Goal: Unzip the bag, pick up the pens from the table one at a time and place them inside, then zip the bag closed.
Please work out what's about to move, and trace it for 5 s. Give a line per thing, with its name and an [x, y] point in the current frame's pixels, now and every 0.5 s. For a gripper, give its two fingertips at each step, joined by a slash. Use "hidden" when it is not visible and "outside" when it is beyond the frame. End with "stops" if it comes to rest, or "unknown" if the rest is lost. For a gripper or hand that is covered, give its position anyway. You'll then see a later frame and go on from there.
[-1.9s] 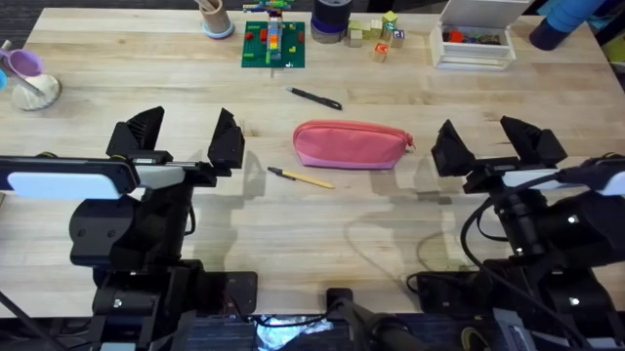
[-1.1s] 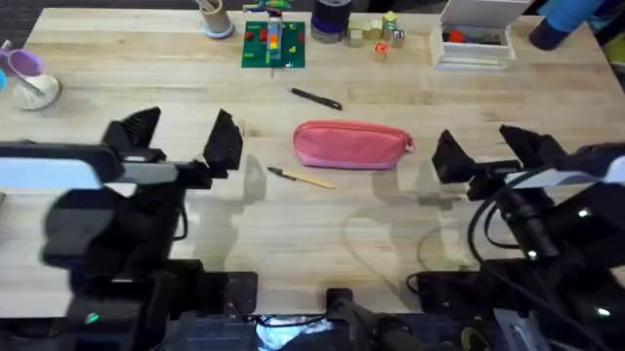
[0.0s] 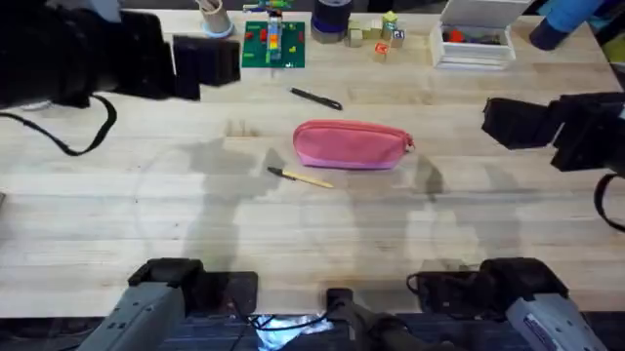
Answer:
robot's left gripper: [157, 48]/[224, 54] [231, 62]/[268, 105] [253, 68]/[275, 115] [261, 68]/[275, 119] [291, 95]/[295, 135] [317, 113]/[316, 148] [316, 131]/[316, 131] stops
robot's right gripper: [495, 99]/[564, 95] [495, 99]/[564, 95] [495, 101]/[566, 92] [495, 102]/[566, 93] [495, 102]/[566, 93] [495, 102]/[566, 93] [497, 97]/[569, 87] [487, 105]/[557, 87] [470, 115]/[526, 74] [440, 132]/[471, 85] [443, 140]/[468, 92]

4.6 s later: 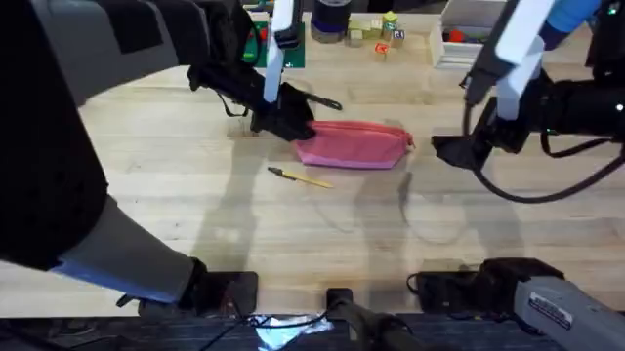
robot's right gripper: [435, 134]/[461, 85] [442, 141]/[467, 93] [440, 141]/[463, 92] [439, 143]/[461, 94] [427, 152]/[441, 115] [415, 155]/[426, 121] [407, 154]/[416, 120] [405, 150]/[412, 126] [407, 138]/[407, 138] [413, 111]/[413, 111] [399, 112]/[399, 112]

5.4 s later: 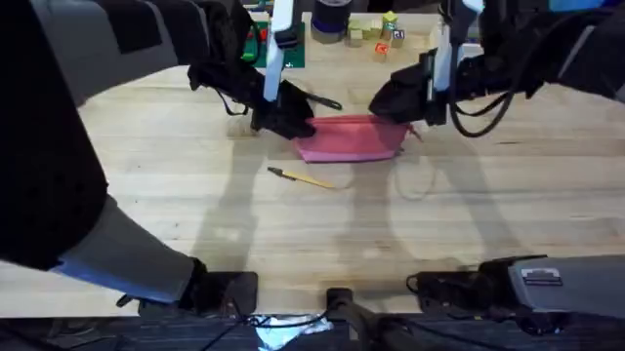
robot's right gripper: [371, 106]/[371, 106] [369, 106]/[374, 85] [410, 119]/[430, 76] [419, 125]/[439, 83] [405, 139]/[419, 109] [398, 142]/[410, 115] [397, 135]/[402, 124] [401, 127]/[401, 127] [405, 111]/[405, 111] [406, 111]/[406, 111] [413, 93]/[413, 93]

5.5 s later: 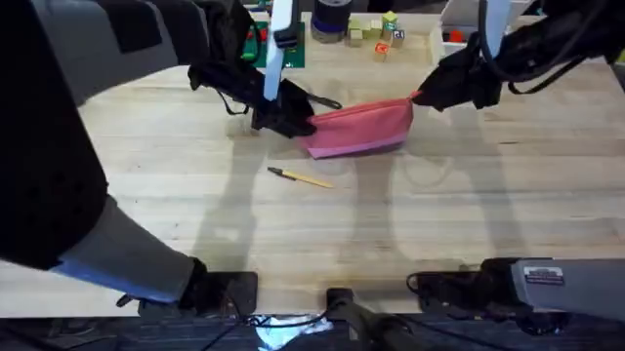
robot's left gripper: [317, 126]/[317, 126] [315, 126]/[315, 126] [314, 125]/[314, 125] [314, 125]/[314, 125] [315, 125]/[315, 125] [315, 107]/[315, 145] [314, 107]/[313, 145] [261, 69]/[274, 114] [241, 54]/[260, 109] stops
robot's right gripper: [415, 93]/[415, 93] [399, 93]/[399, 93] [326, 106]/[326, 106] [307, 113]/[307, 113] [340, 105]/[348, 66] [361, 96]/[375, 53] [366, 98]/[381, 55] [355, 72]/[364, 38] [368, 92]/[368, 92] [362, 106]/[362, 106] [353, 119]/[353, 119]

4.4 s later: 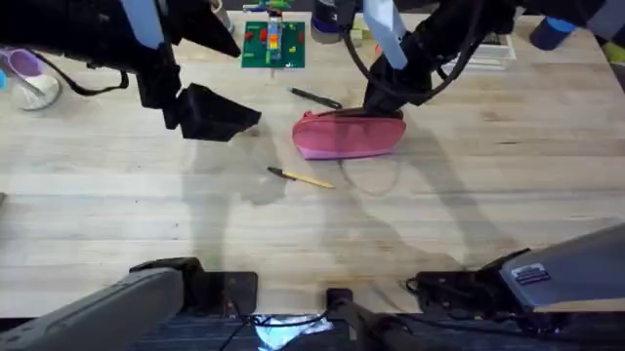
robot's left gripper: [240, 54]/[259, 109] [240, 54]/[259, 109] [240, 54]/[259, 109] [240, 54]/[259, 109] [240, 54]/[259, 109] [238, 60]/[257, 115] [269, 80]/[272, 141] [272, 102]/[271, 155] [291, 133]/[286, 175] [302, 150]/[300, 187] [297, 159]/[302, 194]
robot's right gripper: [362, 105]/[362, 105] [356, 118]/[356, 118] [351, 122]/[351, 119] [351, 140]/[350, 104] [351, 140]/[351, 104] [349, 102]/[363, 56] [364, 86]/[384, 37] [394, 65]/[425, 29] [404, 54]/[439, 17] stops

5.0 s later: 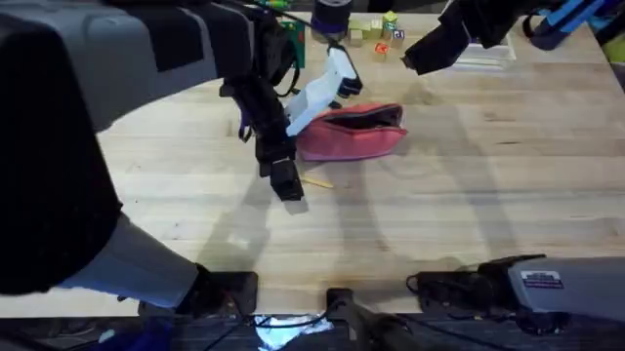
yellow pen with black cap: [301, 177] [301, 177] [301, 177] [301, 177] [301, 176] [302, 173] [303, 170] [300, 163] [291, 148] [283, 134] [305, 101]
robot's left gripper: [297, 159]/[302, 194] [291, 153]/[304, 186] [292, 154]/[303, 189] [293, 154]/[304, 191] [297, 149]/[315, 183] [297, 150]/[315, 184] [307, 162]/[312, 170] [311, 168]/[311, 168] [302, 166]/[302, 166] [274, 146]/[274, 146] [305, 101]/[305, 102]
robot's right gripper: [405, 54]/[439, 16] [405, 54]/[439, 17] [404, 48]/[439, 9] [404, 47]/[440, 9] [404, 46]/[440, 9] [403, 38]/outside [403, 38]/outside [404, 38]/outside [406, 38]/outside [405, 37]/outside [447, 25]/outside

